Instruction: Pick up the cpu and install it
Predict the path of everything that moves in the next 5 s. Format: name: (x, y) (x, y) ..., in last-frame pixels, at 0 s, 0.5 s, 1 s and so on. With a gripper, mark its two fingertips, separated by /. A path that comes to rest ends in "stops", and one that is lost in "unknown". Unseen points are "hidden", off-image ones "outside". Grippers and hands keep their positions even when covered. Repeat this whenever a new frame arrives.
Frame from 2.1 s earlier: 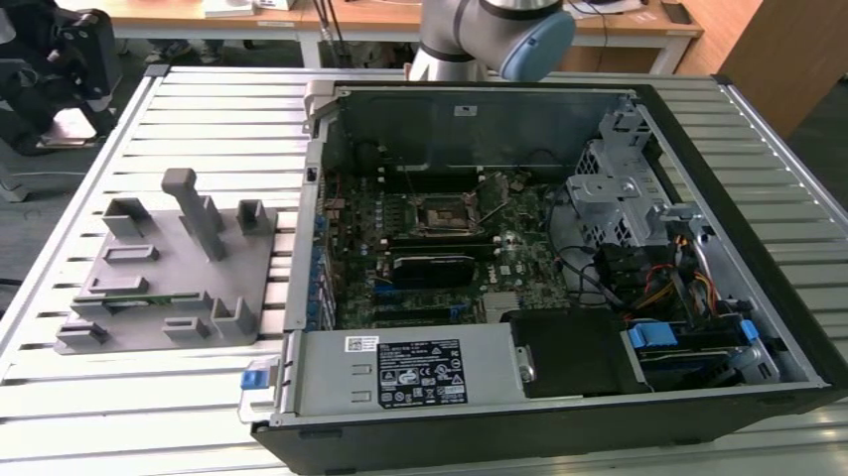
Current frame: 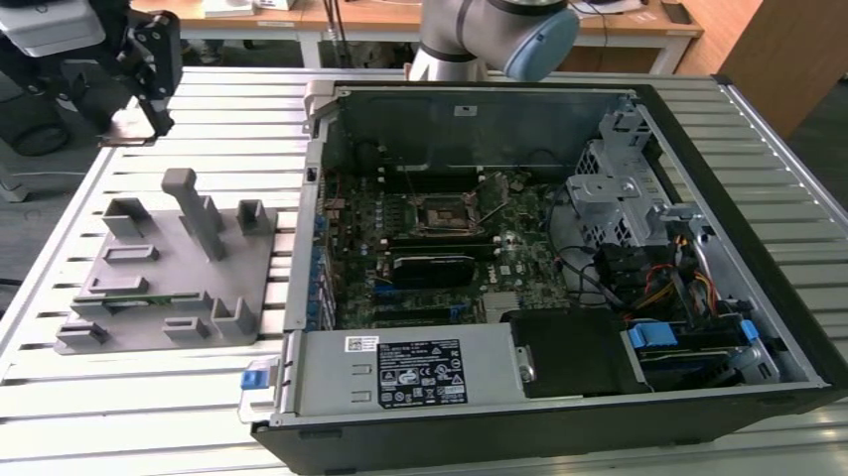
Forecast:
square metallic CPU chip: (129, 128) (139, 128) (149, 128) (160, 128) (169, 128) (176, 128) (183, 128) (190, 128) (197, 128) (205, 128) (215, 128)
gripper: (166, 141)/(114, 141) (176, 141)/(124, 141) (186, 141)/(134, 141) (196, 141)/(144, 140) (204, 141)/(152, 140) (210, 141)/(159, 140) (217, 141)/(166, 140) (223, 141)/(172, 140) (230, 141)/(180, 140) (238, 141)/(188, 140) (247, 140)/(196, 140)

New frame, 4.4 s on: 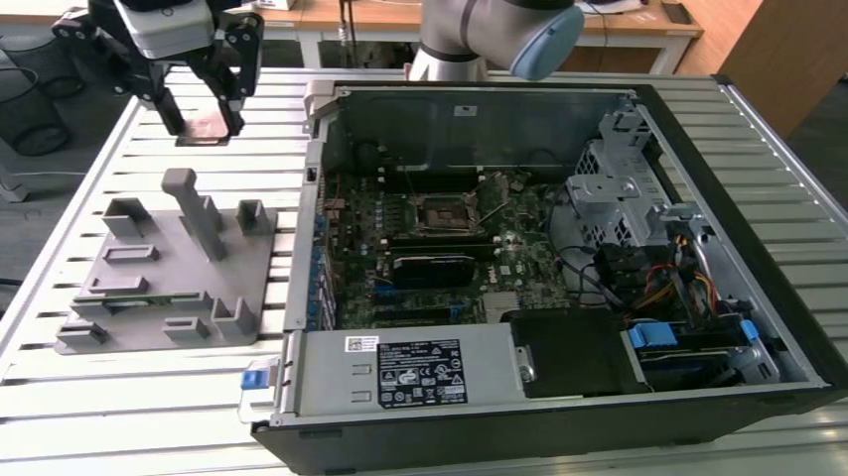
square metallic CPU chip: (203, 128) (213, 128) (221, 128) (229, 127) (237, 127) (245, 127) (253, 127) (262, 127) (270, 127) (278, 127) (287, 127)
gripper: (237, 141)/(186, 140) (245, 141)/(195, 140) (253, 140)/(203, 140) (261, 140)/(211, 140) (269, 140)/(219, 140) (277, 140)/(227, 140) (285, 140)/(235, 140) (293, 140)/(243, 140) (301, 140)/(252, 140) (310, 140)/(260, 140) (318, 140)/(269, 140)

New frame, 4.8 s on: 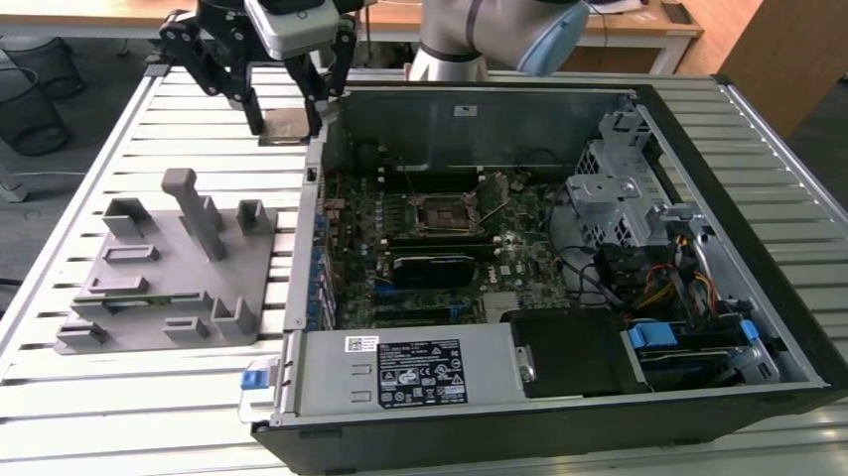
square metallic CPU chip: (284, 127) (292, 127) (300, 127) (308, 127) (317, 127) (324, 127) (331, 127) (338, 127) (344, 127) (351, 127) (358, 127)
gripper: (315, 140)/(266, 140) (322, 140)/(273, 140) (330, 140)/(281, 139) (338, 140)/(289, 139) (346, 140)/(297, 139) (352, 140)/(303, 139) (359, 140)/(310, 139) (365, 140)/(317, 139) (371, 139)/(323, 139) (378, 139)/(330, 139) (384, 139)/(336, 139)

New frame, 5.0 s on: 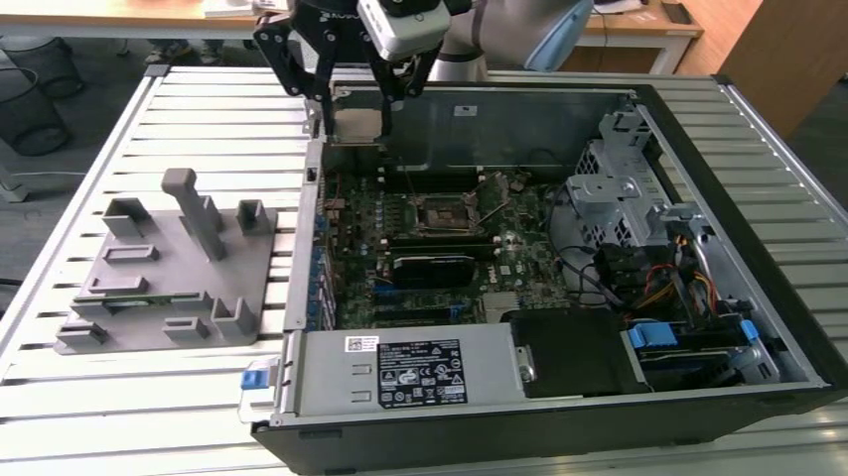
square metallic CPU chip: (358, 127) (365, 127) (372, 127) (379, 127) (386, 127) (392, 127) (399, 127) (403, 127) (410, 127) (417, 127) (426, 127)
gripper: (384, 139)/(336, 139) (391, 139)/(343, 139) (399, 139)/(352, 139) (406, 139)/(359, 139) (412, 139)/(365, 139) (418, 139)/(371, 139) (423, 139)/(376, 139) (428, 139)/(382, 139) (434, 139)/(387, 139) (441, 139)/(394, 139) (451, 139)/(404, 139)

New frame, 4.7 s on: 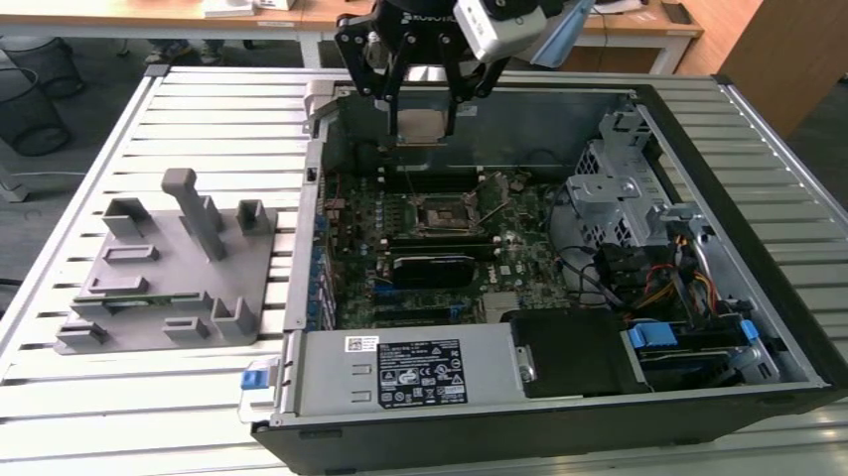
square metallic CPU chip: (420, 127) (430, 127) (439, 125) (448, 122) (454, 117) (461, 111) (470, 106) (478, 104) (485, 104) (493, 104) (501, 103)
gripper: (445, 139)/(398, 139) (454, 139)/(408, 139) (460, 137)/(415, 137) (469, 133)/(424, 133) (476, 128)/(432, 127) (481, 122)/(438, 122) (489, 118)/(446, 118) (498, 115)/(456, 115) (506, 114)/(464, 114) (515, 114)/(473, 114) (518, 115)/(476, 114)

